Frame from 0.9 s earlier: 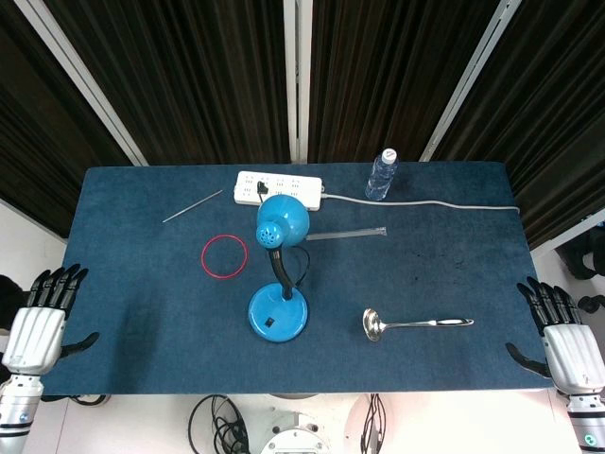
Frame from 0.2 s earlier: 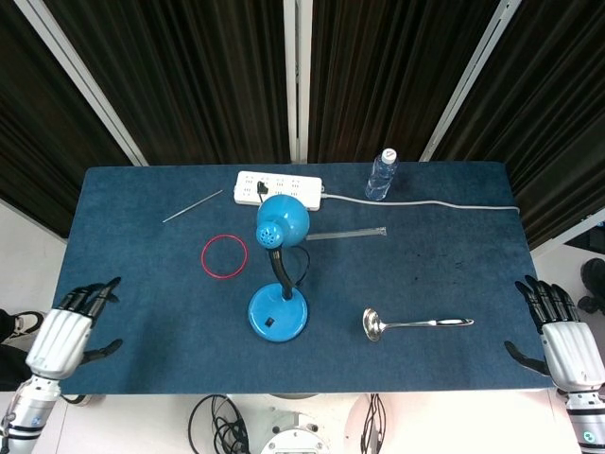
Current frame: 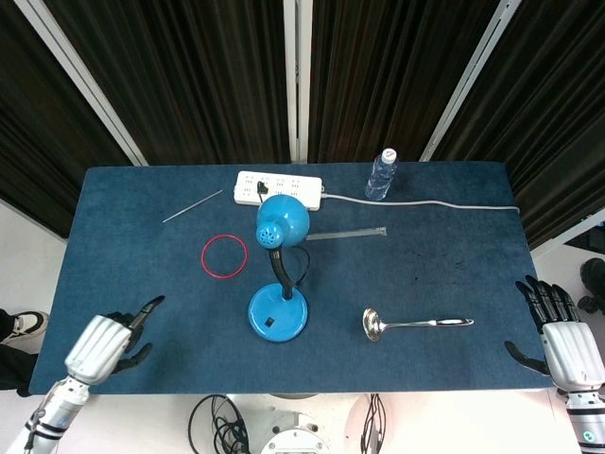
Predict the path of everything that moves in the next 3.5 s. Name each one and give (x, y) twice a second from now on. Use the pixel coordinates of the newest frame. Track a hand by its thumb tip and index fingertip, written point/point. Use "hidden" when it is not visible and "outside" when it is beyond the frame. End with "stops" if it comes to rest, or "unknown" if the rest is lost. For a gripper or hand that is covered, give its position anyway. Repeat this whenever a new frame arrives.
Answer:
left robot hand: (151, 344)/(164, 297) (216, 356)/(243, 318) (236, 356)/(265, 322) (237, 355)/(270, 322) (240, 355)/(271, 322) (208, 343)/(228, 303) (152, 324)/(155, 272) (119, 312)/(112, 253)
right robot hand: (505, 342)/(516, 282) (510, 344)/(523, 285) stops

